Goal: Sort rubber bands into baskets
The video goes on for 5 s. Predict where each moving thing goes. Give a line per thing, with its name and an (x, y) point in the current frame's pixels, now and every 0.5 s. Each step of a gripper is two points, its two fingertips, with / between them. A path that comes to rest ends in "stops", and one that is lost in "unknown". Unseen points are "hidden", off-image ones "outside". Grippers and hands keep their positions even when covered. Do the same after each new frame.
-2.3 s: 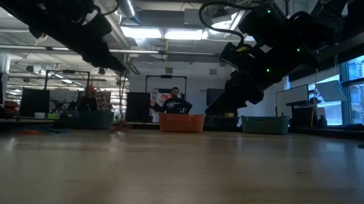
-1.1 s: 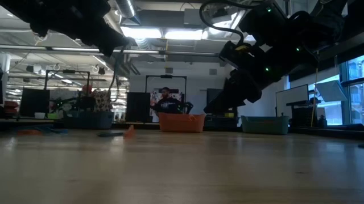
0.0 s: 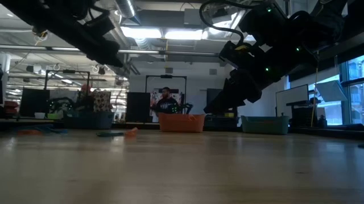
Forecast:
blue rubber band: (121, 90) (110, 89) (103, 95) (99, 105) hidden hidden hidden hidden hidden hidden hidden
blue rubber band: (110, 134) (110, 134) (110, 134) (110, 134) (110, 134) (110, 134) (110, 134) (110, 134) (112, 121) (114, 109) (108, 100)
robot's left gripper: (121, 65)/(121, 65) (108, 68)/(109, 68) (100, 73)/(100, 73) (97, 87)/(97, 87) (93, 86)/(98, 89) (118, 86)/(120, 85) (108, 111)/(106, 110) (102, 132)/(101, 132) (105, 132)/(105, 132) (114, 105)/(114, 105) (116, 67)/(116, 67)

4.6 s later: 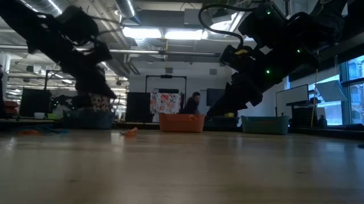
blue rubber band: (115, 106) (107, 98) (98, 90) hidden hidden hidden hidden hidden hidden hidden hidden
orange rubber band: (131, 133) (131, 133) (131, 133) (131, 133) (131, 133) (131, 133) (131, 133) (131, 133) (132, 133) (135, 133) (139, 133)
robot's left gripper: (115, 97)/(115, 97) (114, 63)/(114, 63) (98, 69)/(99, 69) (93, 82)/(98, 85) (116, 90)/(118, 88) (122, 105)/(120, 102) (122, 129)/(118, 129) (123, 132)/(119, 132) (125, 130)/(120, 131) (139, 135)/(135, 137) (137, 122)/(133, 122)
robot's right gripper: (209, 114)/(210, 113) (207, 112)/(209, 111) (207, 112)/(209, 111) (207, 112)/(209, 111) (207, 111)/(208, 110) (206, 111)/(208, 110) (203, 107)/(206, 106) (200, 107)/(205, 108) (189, 109)/(195, 110) (162, 120)/(171, 120) (143, 120)/(153, 120)

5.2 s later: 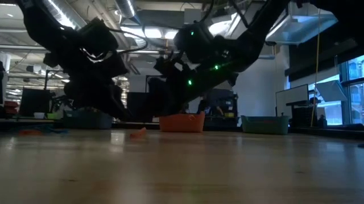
orange rubber band: (138, 133) (137, 134) (150, 119) (166, 106) (184, 100) (191, 109) (192, 116) stops
bright blue rubber band: (56, 131) (56, 131) (56, 131) (56, 131) (56, 131) (56, 131) (56, 131) (56, 131) (56, 131) (58, 131) (74, 128)
dark teal rubber band: (41, 129) (41, 129) (41, 129) (41, 129) (41, 129) (41, 129) (41, 129) (41, 129) (41, 129) (41, 129) (53, 131)
robot's left gripper: (127, 118)/(123, 119) (113, 127)/(109, 128) (114, 127)/(109, 128) (114, 127)/(110, 128) (115, 125)/(112, 126) (115, 125)/(112, 126) (98, 123)/(93, 123) (73, 122)/(74, 123) (67, 131)/(68, 133) (68, 132)/(68, 132) (81, 127)/(81, 127)
robot's right gripper: (137, 116)/(148, 116) (135, 135)/(145, 133) (144, 129)/(145, 129) (167, 94)/(167, 94) (186, 95)/(186, 94) (188, 99)/(192, 98) (189, 91)/(194, 91) (200, 100)/(202, 99) (212, 112)/(213, 110) (226, 123)/(226, 120) (224, 122)/(224, 119)

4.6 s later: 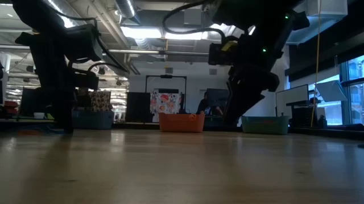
bright blue rubber band: (58, 131) (78, 127) (98, 125) (118, 132) (129, 136) (127, 136) (127, 136) (127, 136) (143, 135) (179, 124) (183, 103)
dark teal rubber band: (41, 129) (55, 131) (71, 133) (91, 134) (102, 134) (102, 135) (102, 135) (102, 135) (119, 134) (124, 134) (125, 134)
robot's left gripper: (68, 132)/(68, 132) (87, 125)/(87, 125) (111, 117)/(111, 117) (131, 121)/(131, 121) (145, 110)/(142, 108) (114, 117)/(108, 117) (114, 122)/(111, 125) (107, 129)/(105, 132) (106, 130)/(105, 133) (104, 131)/(104, 134) (118, 117)/(117, 119)
robot's right gripper: (226, 123)/(226, 120) (224, 122)/(224, 119) (221, 120)/(221, 117) (216, 118)/(216, 115) (192, 102)/(195, 101) (168, 117)/(175, 115) (138, 128)/(148, 127) (138, 139)/(142, 138) (159, 135)/(159, 135) (195, 117)/(195, 117) (202, 91)/(202, 91)

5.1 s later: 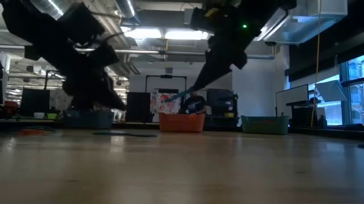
bright blue rubber band: (179, 95) (158, 88) (140, 72) (140, 70) (134, 70) (110, 82) hidden hidden hidden hidden hidden
robot's left gripper: (125, 108)/(123, 109) (141, 80)/(137, 81) (141, 78)/(136, 77) (140, 75)/(139, 75) (132, 74)/(132, 74) (104, 83)/(104, 83) (92, 94)/(97, 97) (121, 93)/(123, 92) (125, 120)/(123, 119) (121, 138)/(119, 138) (128, 129)/(128, 129)
robot's right gripper: (197, 88)/(197, 88) (170, 84)/(170, 84) (152, 71)/(152, 71) (153, 72)/(154, 72) (181, 78)/(184, 77) (217, 127)/(221, 122) (217, 127)/(221, 123) (217, 127)/(220, 123) (217, 128)/(220, 124) (215, 127)/(219, 123) (209, 122)/(212, 118)

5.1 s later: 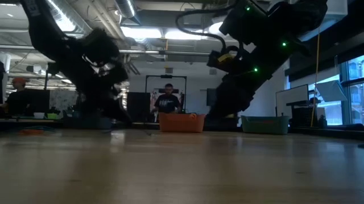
dark teal rubber band: (127, 129) (123, 92) (102, 97) hidden hidden hidden hidden hidden hidden hidden hidden
thin blue rubber band: (34, 129) (34, 129) (34, 129) (34, 129) (34, 129) (34, 129) (34, 129) (39, 129) (64, 123) (110, 98) (97, 93)
orange rubber band: (31, 132) (31, 132) (31, 132) (31, 132) (31, 132) (31, 132) (31, 132) (32, 132) (42, 132) (58, 130) (61, 130)
robot's left gripper: (130, 123)/(130, 123) (125, 86)/(125, 86) (104, 89)/(104, 89) (92, 95)/(94, 97) (98, 98)/(103, 99) (80, 111)/(81, 112) (44, 129)/(44, 132) (49, 132)/(49, 132) (77, 125)/(77, 125) (113, 79)/(113, 79) (102, 72)/(102, 73)
robot's right gripper: (207, 120)/(211, 116) (191, 98)/(196, 93) (191, 102)/(196, 98) (193, 107)/(197, 103) stops

